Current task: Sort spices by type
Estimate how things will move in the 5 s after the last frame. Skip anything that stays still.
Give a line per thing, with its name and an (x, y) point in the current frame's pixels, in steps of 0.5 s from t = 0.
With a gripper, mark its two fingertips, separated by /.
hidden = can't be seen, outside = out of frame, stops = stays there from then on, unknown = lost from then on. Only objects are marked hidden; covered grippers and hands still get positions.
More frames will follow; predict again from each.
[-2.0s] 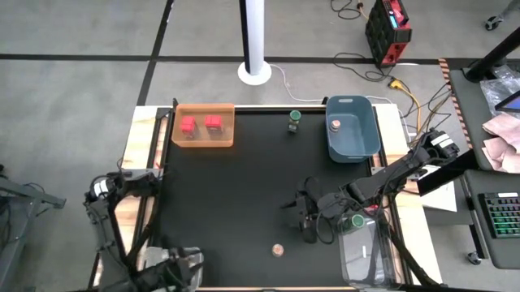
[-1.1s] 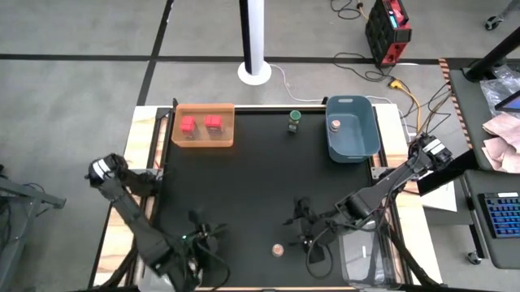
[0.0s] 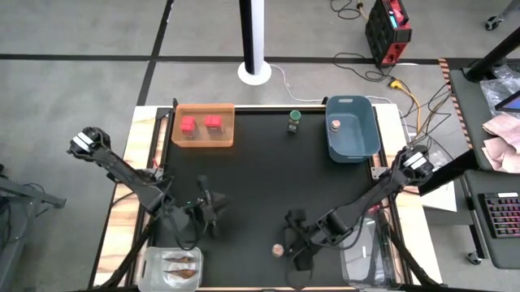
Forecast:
pink-capped spice jar: (278, 251) hidden hidden hidden (285, 188) (317, 149) hidden hidden hidden hidden hidden
left gripper: (226, 196)/(229, 202) (225, 193)/(230, 200) (225, 191)/(231, 198) (225, 191)/(231, 197) (224, 189)/(230, 196) (221, 183)/(229, 188) stops
right gripper: (280, 232)/(284, 255) (276, 235)/(278, 256) (273, 239)/(274, 256) (275, 233)/(276, 244) (283, 181)/(284, 192) (315, 143)/(317, 153) (334, 134)/(336, 144) (336, 136)/(338, 146) stops

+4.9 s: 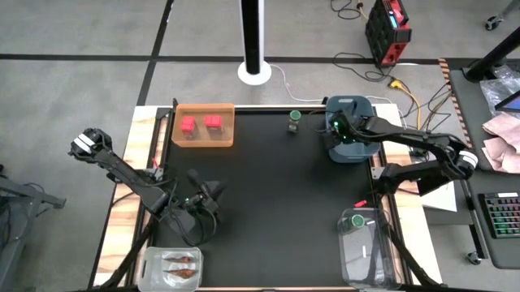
left gripper: (219, 181)/(227, 184) (219, 181)/(227, 184) (219, 181)/(227, 184) (220, 182)/(228, 187) (222, 186)/(229, 192) (225, 190)/(230, 198) (230, 169)/(233, 177) (237, 141)/(237, 150) (243, 114)/(241, 123) (242, 106)/(242, 114) (238, 94)/(240, 101)
right gripper: (335, 138)/(336, 148) (335, 138)/(336, 148) (334, 138)/(336, 149) (333, 136)/(337, 148) (332, 132)/(337, 146) (330, 129)/(337, 143) (330, 127)/(338, 142) (329, 127)/(339, 140) (329, 126)/(340, 139) (329, 126)/(340, 140) (327, 119)/(339, 131)

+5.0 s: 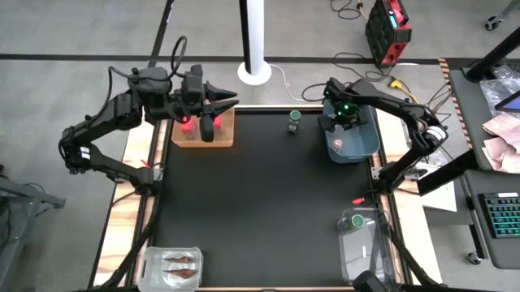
green-capped spice jar: (294, 122) (294, 122) (294, 122) (294, 122) (294, 122) (294, 122) (294, 122) (294, 122) (294, 122) (294, 122) (293, 135)
left gripper: (238, 94)/(240, 101) (246, 116)/(245, 125) (252, 134)/(250, 142) (257, 153)/(256, 160) (258, 160)/(257, 167) (256, 163)/(255, 170) (255, 165)/(254, 172) (255, 168)/(254, 174) (255, 171)/(254, 177) (254, 177)/(252, 184) (253, 178)/(250, 185)
right gripper: (327, 119)/(339, 131) (312, 103)/(323, 113) (302, 110)/(313, 118) (293, 116)/(304, 124) (292, 120)/(305, 127) (290, 116)/(304, 124) (287, 114)/(302, 121) (287, 115)/(301, 122) (287, 116)/(300, 122) (288, 117)/(299, 122) (288, 129)/(299, 134)

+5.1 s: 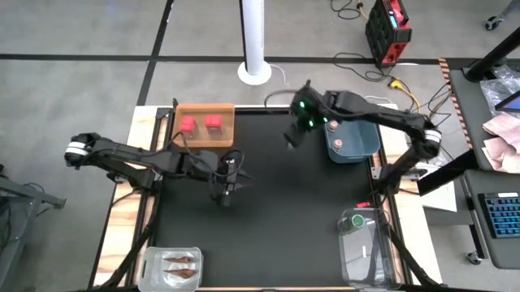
green-capped spice jar: (292, 139) (319, 206) (350, 241) (356, 239) (356, 241) stops
right gripper: (288, 132)/(299, 137) (318, 199)/(324, 208) (350, 234)/(353, 245) (358, 232)/(359, 244) (359, 233)/(360, 246) (358, 235)/(359, 247) (357, 236)/(358, 248) (356, 235)/(357, 250) (354, 232)/(356, 252) (353, 226)/(353, 248) (341, 212)/(338, 232)

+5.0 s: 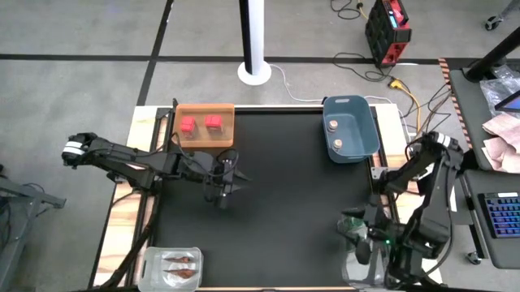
left gripper: (252, 180)/(249, 187) (232, 177)/(229, 184) (212, 174)/(210, 181) (197, 171)/(196, 179) (202, 172)/(201, 179) stops
right gripper: (341, 212)/(338, 232) (327, 197)/(326, 217) (313, 183)/(314, 201) (305, 171)/(307, 187) (323, 168)/(325, 179) (356, 148)/(354, 156) (356, 148)/(352, 154) (358, 145)/(356, 152) (329, 174)/(330, 179) (331, 177)/(331, 183) (331, 177)/(331, 183)

